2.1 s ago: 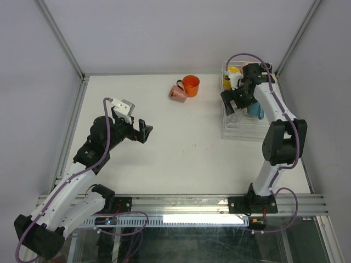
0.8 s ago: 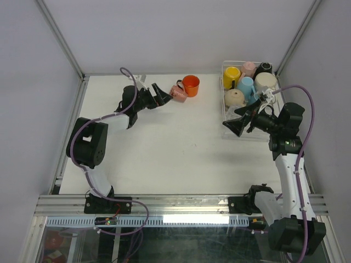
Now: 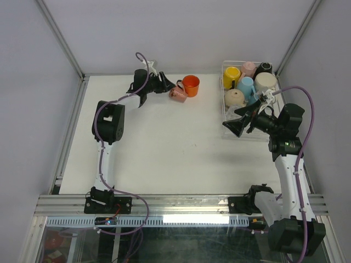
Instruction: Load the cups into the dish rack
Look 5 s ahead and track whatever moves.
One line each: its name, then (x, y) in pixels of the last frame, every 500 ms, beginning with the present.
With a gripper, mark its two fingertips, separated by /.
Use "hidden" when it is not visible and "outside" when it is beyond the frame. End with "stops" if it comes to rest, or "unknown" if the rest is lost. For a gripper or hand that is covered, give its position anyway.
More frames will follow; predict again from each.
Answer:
salmon pink patterned mug: (178, 94) (178, 94) (178, 96) (177, 100) (180, 114) (186, 125) (189, 126) (195, 124) (197, 124) (198, 126) (198, 128)
robot's left gripper: (170, 86)/(175, 86) (174, 92)/(176, 91) (175, 97)/(177, 97) (177, 101)/(177, 101) (181, 116)/(181, 117) (186, 135)/(187, 136) (189, 133)/(190, 134) (196, 132)/(196, 132) (197, 131)/(197, 131) (199, 134)/(199, 134) (198, 134)/(198, 135)
robot's right gripper: (223, 122)/(234, 111) (223, 122)/(234, 111) (223, 122)/(233, 111) (223, 122)/(233, 111) (221, 126)/(229, 115) (211, 133)/(215, 121) (203, 137)/(205, 127) (200, 140)/(200, 133) (202, 141)/(199, 137) (202, 140)/(200, 137) (201, 140)/(200, 140)

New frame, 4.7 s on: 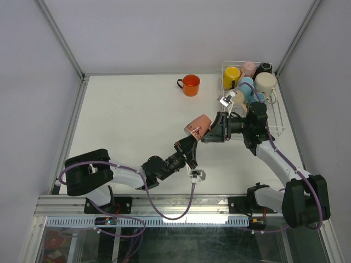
salmon pink patterned mug: (198, 127) (197, 129) (212, 121) (227, 113) (243, 105) (251, 99) (255, 102) (260, 103) (266, 104) (271, 105) (271, 106)
robot's left gripper: (198, 134)/(199, 134) (196, 132)/(199, 138) (193, 143)/(202, 158) (187, 119)/(202, 139) (177, 118)/(191, 134) (172, 122)/(186, 138) stops
robot's right gripper: (201, 140)/(200, 138) (201, 140)/(200, 140) (207, 135)/(207, 134) (225, 123)/(225, 122) (241, 116)/(242, 115) (252, 109)/(254, 108) (259, 110)/(260, 109) (266, 111)/(267, 110) (274, 111)/(276, 110) (277, 113)/(279, 113) (278, 114)/(279, 113)

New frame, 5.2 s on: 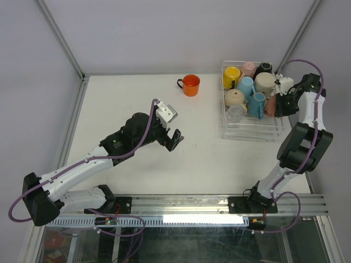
robot's left gripper: (169, 121)/(183, 137) (169, 121)/(184, 137) (169, 121)/(183, 137) (169, 121)/(183, 137) (169, 121)/(183, 137) (169, 121)/(183, 137) (164, 119)/(179, 132) (167, 108)/(180, 112) (178, 93)/(189, 90) (177, 83)/(190, 83) (178, 83)/(191, 84)
robot's right gripper: (276, 115)/(278, 115) (275, 116)/(277, 115) (274, 117)/(275, 117) (271, 119)/(273, 118) (268, 118)/(276, 116) (267, 104)/(277, 100) (231, 124)/(237, 117) (232, 122)/(238, 115) stops

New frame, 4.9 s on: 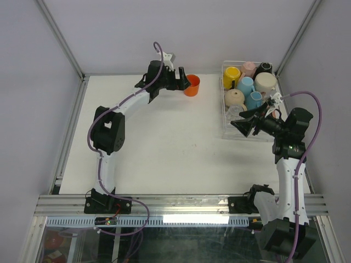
orange mug with black handle: (190, 85) (190, 85) (190, 85) (190, 85) (192, 86) (195, 89) (196, 91) (195, 91) (195, 91) (195, 91) (193, 94)
robot's left gripper: (177, 83)/(191, 84) (180, 79)/(193, 81) (182, 74)/(190, 75) (185, 76)/(188, 76) (184, 79)/(187, 79) (189, 89)/(192, 89) (187, 94)/(197, 95) (175, 80)/(190, 79) (183, 77)/(192, 78) (187, 85)/(191, 86) (187, 85)/(190, 86)

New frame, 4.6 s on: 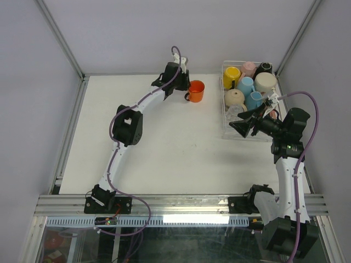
orange mug with black handle: (195, 91) (193, 95) (190, 98) (177, 118) (172, 128) (172, 129) (172, 128) (175, 125) (182, 123) (195, 121) (207, 119)
robot's left gripper: (188, 85)/(191, 85) (188, 86)/(190, 86) (186, 90)/(186, 90) (171, 111)/(171, 111) (157, 120)/(168, 123) (165, 111)/(172, 120) (170, 121)/(171, 122) (168, 117)/(168, 118) (172, 121)/(172, 121) (189, 120)/(190, 120) (203, 114)/(204, 114)
robot's right gripper: (230, 122)/(237, 114) (230, 122)/(237, 114) (229, 123)/(237, 115) (230, 123)/(237, 115) (230, 122)/(238, 114) (230, 123)/(238, 115) (231, 122)/(238, 114) (230, 123)/(237, 115) (224, 131)/(229, 119) (217, 135)/(219, 123) (211, 139)/(212, 127)

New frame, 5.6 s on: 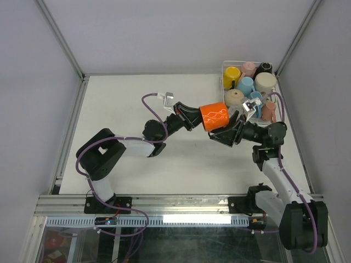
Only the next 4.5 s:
orange mug with black handle: (214, 117) (215, 117) (218, 117) (232, 106) (245, 96) (250, 101) (253, 104) (254, 106) (256, 109) (257, 112)
robot's left gripper: (210, 111)/(210, 111) (213, 110)/(213, 111) (200, 117)/(204, 124) (165, 108)/(173, 115) (141, 119)/(156, 131) (138, 126)/(154, 136) stops
robot's right gripper: (210, 135)/(210, 130) (211, 132)/(211, 132) (214, 132)/(214, 131) (228, 122)/(228, 122) (244, 110)/(246, 109) (259, 110)/(260, 109) (263, 114)/(264, 113) (265, 117)/(265, 115) (266, 117)/(267, 116) (268, 121)/(269, 120)

